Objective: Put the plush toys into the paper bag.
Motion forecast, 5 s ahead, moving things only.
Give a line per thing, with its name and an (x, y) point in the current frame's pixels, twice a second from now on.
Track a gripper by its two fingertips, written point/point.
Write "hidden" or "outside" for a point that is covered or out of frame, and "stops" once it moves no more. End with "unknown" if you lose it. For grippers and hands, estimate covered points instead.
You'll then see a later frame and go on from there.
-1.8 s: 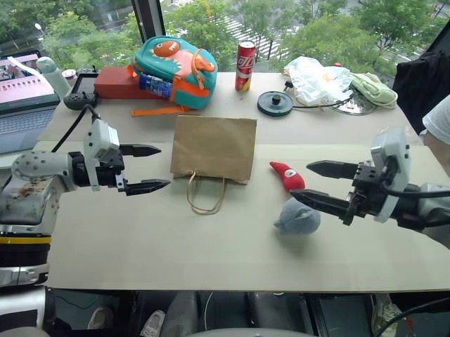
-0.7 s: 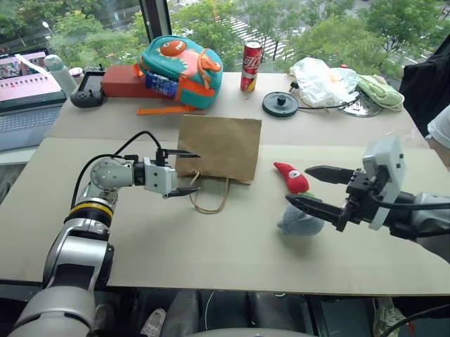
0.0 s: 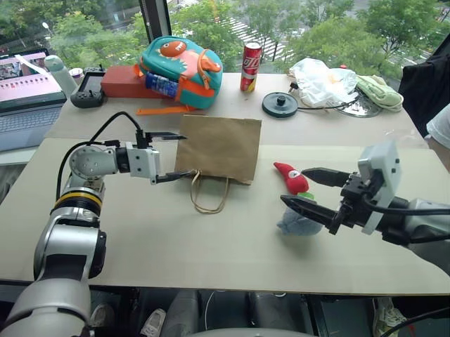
brown paper bag: (219, 148) (219, 148) (219, 148) (220, 147) (220, 144) (226, 136) (229, 137) (232, 138) stops
left gripper: (188, 138)/(192, 173) (190, 147)/(192, 179) (199, 157)/(198, 180) (201, 168)/(200, 171) (202, 163)/(200, 166) (212, 128)/(210, 131) (214, 129)/(212, 132) (216, 127)/(215, 130) (216, 121)/(214, 124) (216, 118)/(214, 121) (218, 123)/(217, 126)
right gripper: (300, 172)/(280, 197) (302, 171)/(281, 197) (305, 168)/(282, 194) (305, 168)/(282, 194) (301, 168)/(278, 195) (263, 174)/(245, 192) (249, 163)/(235, 177) (241, 156)/(229, 168) (239, 152)/(226, 166) (241, 152)/(228, 166) (249, 140)/(237, 145)

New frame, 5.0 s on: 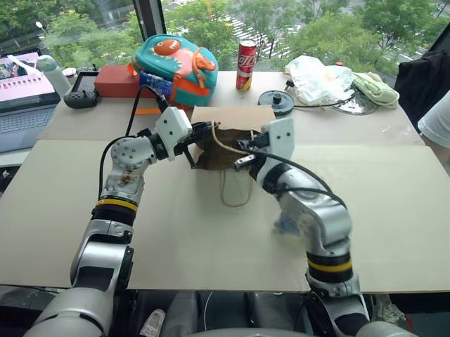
brown paper bag: (234, 137) (236, 136) (237, 137) (237, 137) (235, 136) (237, 137) (240, 136) (245, 139) stops
red chili plush toy: hidden (290, 178) (291, 177) (294, 173) (285, 169) (259, 152) (246, 139) (245, 139) (247, 147) stops
left gripper: (218, 123)/(217, 126) (220, 124)/(219, 127) (221, 122)/(220, 125) (221, 120)/(220, 124) (220, 118)/(218, 122) (222, 116)/(221, 120) (229, 119)/(227, 122) (231, 121)/(230, 124) (229, 124)/(228, 128) stops
right gripper: (249, 140)/(237, 145) (299, 162)/(287, 169) (297, 166)/(283, 177) (299, 165)/(287, 176) (292, 164)/(281, 173) (267, 148)/(257, 158) (249, 133)/(240, 143) (247, 128)/(231, 137) (260, 145)/(241, 158) (313, 176)/(284, 188) (311, 196)/(293, 208)

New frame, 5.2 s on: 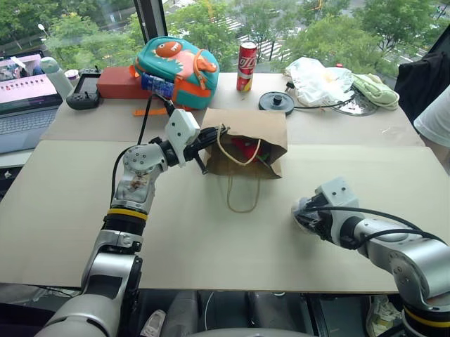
brown paper bag: (245, 142) (247, 141) (245, 139) (240, 136) (237, 135) (238, 136) (242, 137) (243, 137) (243, 137) (247, 134) (256, 128)
red chili plush toy: (249, 150) (248, 148) (247, 146) (245, 141) (243, 139) (245, 138) (247, 138) (248, 138) (248, 138) hidden hidden
round grey-blue plush toy: (308, 215) (281, 181) (253, 164) (241, 154) (226, 146) (219, 144) (219, 145) (221, 145) (220, 145) (227, 145) (241, 144)
left gripper: (229, 127)/(227, 131) (231, 124)/(229, 128) (233, 121)/(232, 124) (233, 119)/(232, 122) (233, 117)/(232, 121) (233, 117)/(231, 121) (233, 119)/(232, 123) (234, 119)/(233, 123) (234, 119)/(232, 123) (234, 114)/(233, 118) (235, 106)/(235, 109)
right gripper: (311, 204)/(296, 216) (286, 176)/(271, 178) (257, 156)/(244, 161) (251, 145)/(237, 151) (243, 137)/(227, 142) (245, 138)/(227, 144) (257, 161)/(235, 163) (243, 178)/(225, 190) (240, 178)/(233, 184) (247, 161)/(244, 164) (262, 133)/(257, 136)

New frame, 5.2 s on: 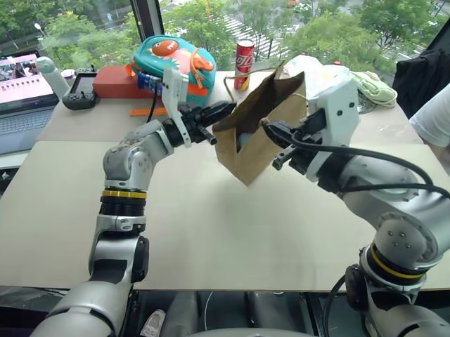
brown paper bag: (259, 126) (254, 148) (252, 148) (249, 145) (245, 142) (244, 142) (246, 142) (245, 143) (245, 146) stops
red chili plush toy: hidden hidden (260, 141) (260, 141) hidden (250, 140) (251, 140) (250, 140) hidden hidden hidden
round grey-blue plush toy: (246, 144) hidden (241, 152) (240, 151) (237, 150) (236, 150) (237, 150) (236, 150) hidden hidden hidden
left gripper: (235, 103)/(236, 105) (235, 124)/(239, 128) (242, 124)/(248, 130) (235, 116)/(249, 126) (219, 104)/(236, 113) (203, 115)/(219, 124) (198, 138)/(213, 153) (209, 141)/(223, 161) (218, 142)/(232, 163) (221, 145)/(231, 159) (218, 143)/(226, 152)
right gripper: (267, 121)/(263, 124) (270, 136)/(259, 141) (277, 141)/(258, 149) (285, 130)/(255, 141) (296, 106)/(263, 120) (287, 121)/(266, 133) (261, 160)/(258, 163) (251, 156)/(248, 159) (240, 151)/(237, 154) (239, 150)/(236, 152) (263, 146)/(261, 148)

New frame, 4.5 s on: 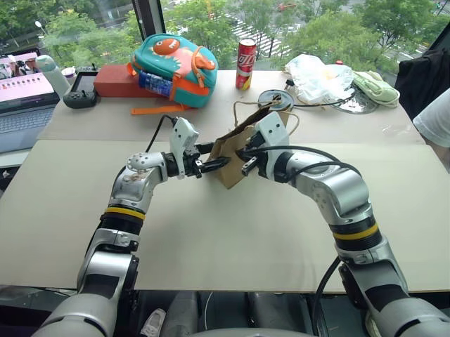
brown paper bag: (246, 146) (246, 148) (246, 150) (241, 163) (234, 187) (233, 192) (234, 189) (236, 190) (237, 195) (237, 203) (235, 202)
left gripper: (221, 145)/(231, 159) (218, 143)/(226, 152) (216, 140)/(221, 145) (209, 147)/(212, 150) (195, 172)/(199, 175) (188, 186)/(191, 189) (191, 182)/(193, 185) (193, 183)/(195, 186) (192, 186)/(195, 189) (191, 185)/(194, 195) (178, 179)/(181, 197)
right gripper: (239, 150)/(236, 152) (263, 146)/(261, 148) (288, 142)/(286, 144) (311, 141)/(310, 143) (325, 141)/(324, 143) (323, 141)/(322, 143) (320, 142)/(319, 144) (320, 142)/(318, 144) (319, 144)/(318, 146) (319, 145)/(318, 147) (318, 157)/(317, 159)

